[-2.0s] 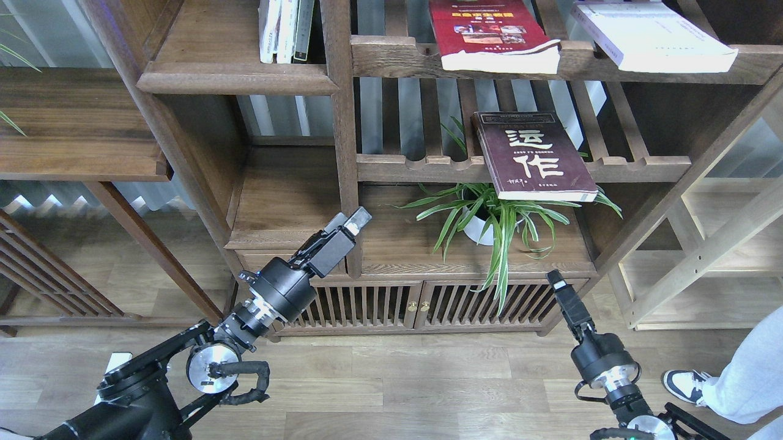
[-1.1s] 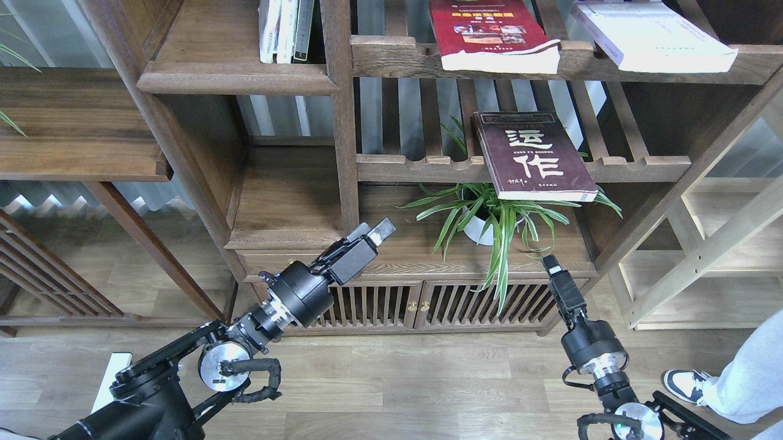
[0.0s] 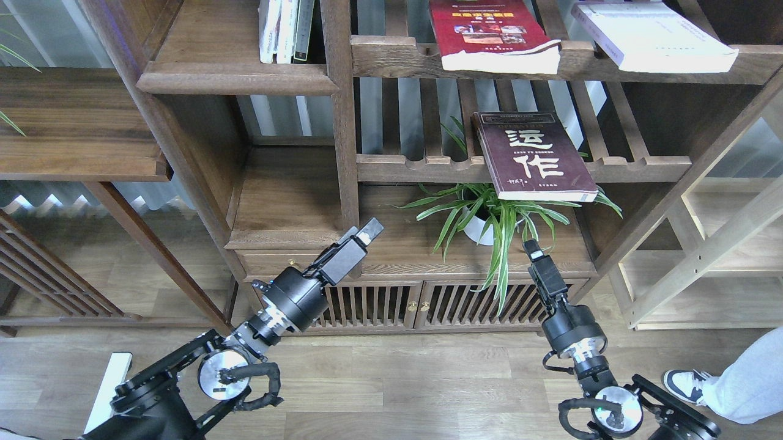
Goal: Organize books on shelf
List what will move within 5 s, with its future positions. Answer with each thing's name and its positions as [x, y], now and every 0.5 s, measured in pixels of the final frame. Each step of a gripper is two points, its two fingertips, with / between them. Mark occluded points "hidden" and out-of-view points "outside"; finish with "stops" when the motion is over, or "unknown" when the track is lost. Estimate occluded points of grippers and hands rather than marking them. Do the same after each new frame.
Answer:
robot's right gripper: [560, 247]/[512, 267] [567, 206]/[516, 218] [556, 200]/[506, 204] [555, 210]/[508, 210] [552, 196]/[506, 193] [553, 186]/[507, 183] [548, 186]/[507, 183] [553, 183]/[514, 180] [547, 180]/[519, 178] [537, 176]/[530, 175] [539, 167]/[537, 167]

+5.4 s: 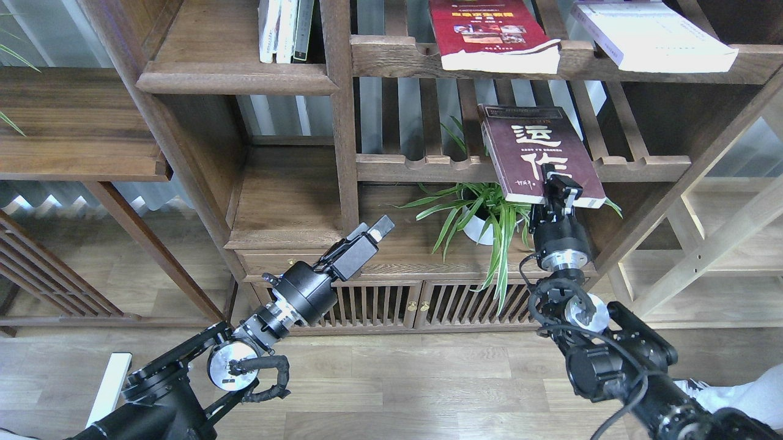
maroon book with white Chinese characters: [542, 154] [534, 173] [527, 182] [524, 195] [504, 207] [479, 213] [449, 214] [432, 215] [416, 223] [403, 230] [397, 232]
robot's left gripper: [367, 204]/[402, 250] [365, 205]/[400, 251] [364, 211]/[399, 256] [354, 203]/[389, 247] [349, 206]/[387, 246] [361, 217]/[399, 257] [375, 236]/[413, 276] [359, 219]/[400, 256] [360, 223]/[399, 260] [358, 212]/[400, 249] [366, 216]/[400, 247]
robot's right gripper: [542, 176]/[539, 176] [535, 195]/[532, 195] [532, 203]/[529, 203] [534, 217]/[531, 218] [520, 234]/[518, 234] [491, 233]/[489, 233] [464, 233]/[462, 234] [450, 234]/[448, 235] [433, 242]/[430, 243] [422, 248]/[420, 249] [415, 251]/[413, 252]

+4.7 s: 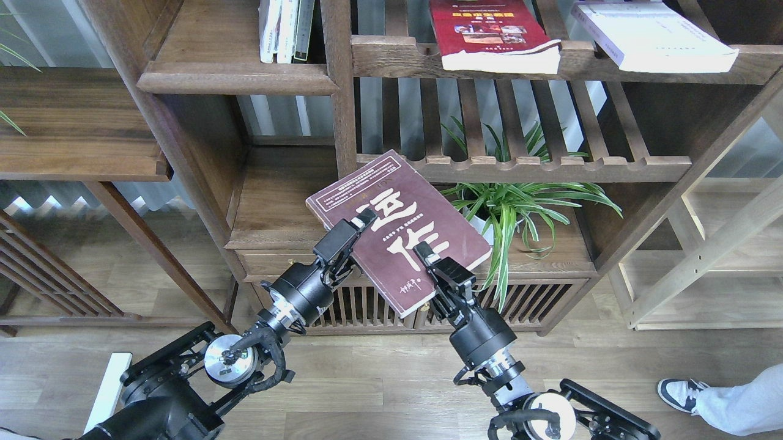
maroon book with white Chinese characters: [399, 232] [396, 232] [396, 231] [395, 230] [396, 229] [398, 230] [392, 229] [385, 226] [377, 226] [365, 232] [336, 210]
robot's left gripper: [358, 212]/[398, 248] [367, 216]/[399, 246] [371, 215]/[396, 237] [381, 218]/[396, 232] [389, 224]/[391, 225] [390, 227]/[392, 228] [388, 226]/[390, 228] [384, 219]/[386, 221] [372, 215]/[372, 216] [363, 230]/[364, 231] [332, 213]/[333, 214]
robot's right gripper: [417, 250]/[414, 251] [415, 250]/[413, 251] [414, 250]/[412, 252] [411, 249]/[409, 250] [409, 249]/[407, 250] [421, 245]/[395, 259] [432, 240]/[388, 262] [459, 230]/[410, 250] [488, 219]/[439, 234] [500, 215]/[451, 230] [513, 210]/[463, 228]

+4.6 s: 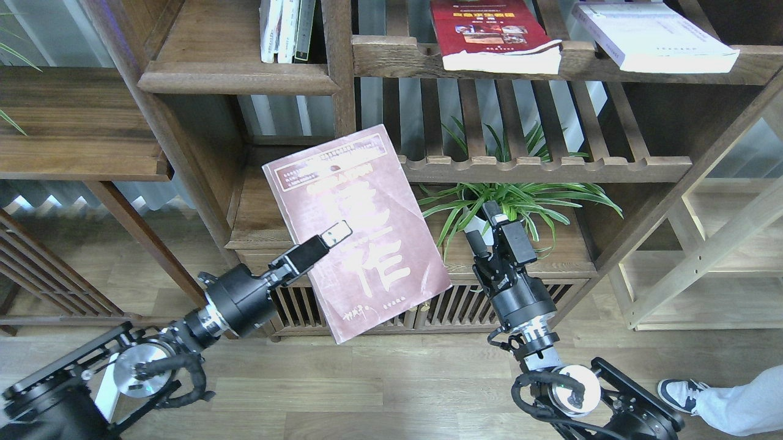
maroon book with white Chinese characters: [356, 232] [328, 201] [297, 168] [242, 109] [196, 71] [156, 45] [124, 25] [113, 16] [111, 8] [119, 4] [136, 4]
robot's left gripper: [355, 231]/[356, 232] [329, 206]/[329, 206] [305, 175]/[305, 176] [243, 95]/[243, 96] [196, 62]/[196, 63] [140, 16]/[140, 16] outside outside outside outside outside
robot's right gripper: [500, 214]/[451, 229] [519, 203]/[469, 222] [533, 196]/[483, 216] [531, 194]/[481, 215] [532, 197]/[482, 218] [533, 196]/[484, 217] [541, 193]/[491, 214] [543, 195]/[493, 216] [553, 199]/[504, 221] stops

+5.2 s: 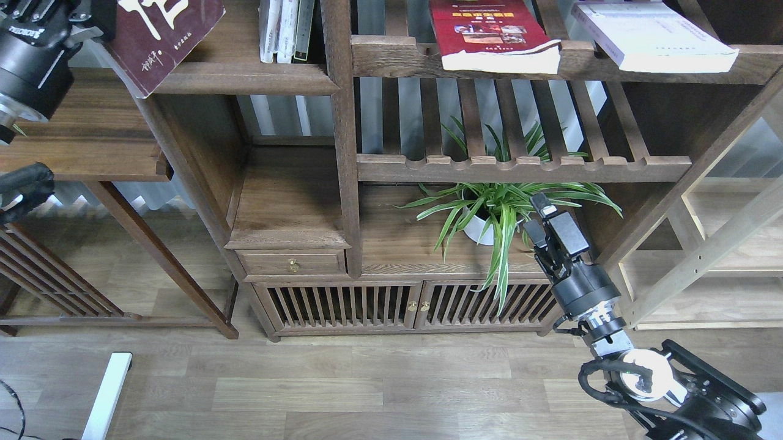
maroon book with white Chinese characters: [144, 4] [172, 4] [198, 5] [202, 4] [207, 3] [211, 2] [218, 1] [226, 2] [231, 5] stops
robot's right gripper: [557, 200]/[507, 223] [565, 202]/[515, 224] [578, 216]/[529, 240] [578, 219]/[529, 243] [580, 219]/[531, 242] [578, 222]/[529, 245] [578, 223]/[529, 246] [579, 227]/[531, 250] [583, 231]/[534, 254] stops

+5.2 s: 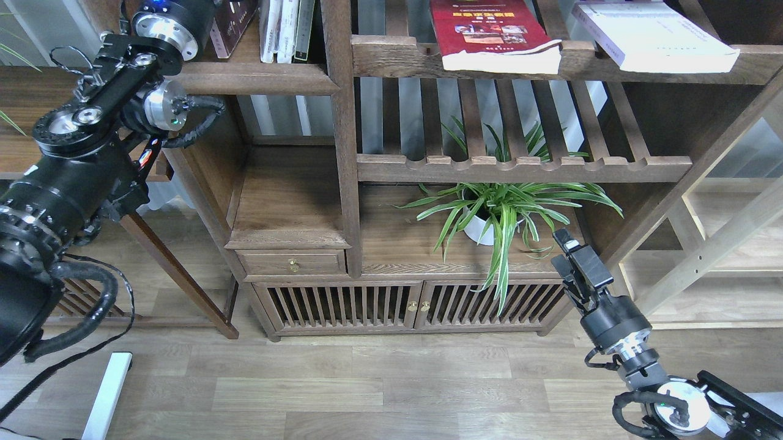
robot's right gripper: [582, 235]/[534, 258] [582, 236]/[534, 259] [582, 241]/[534, 264] [583, 243]/[535, 266] [582, 244]/[535, 267] [579, 247]/[532, 271] [580, 253]/[533, 277] stops

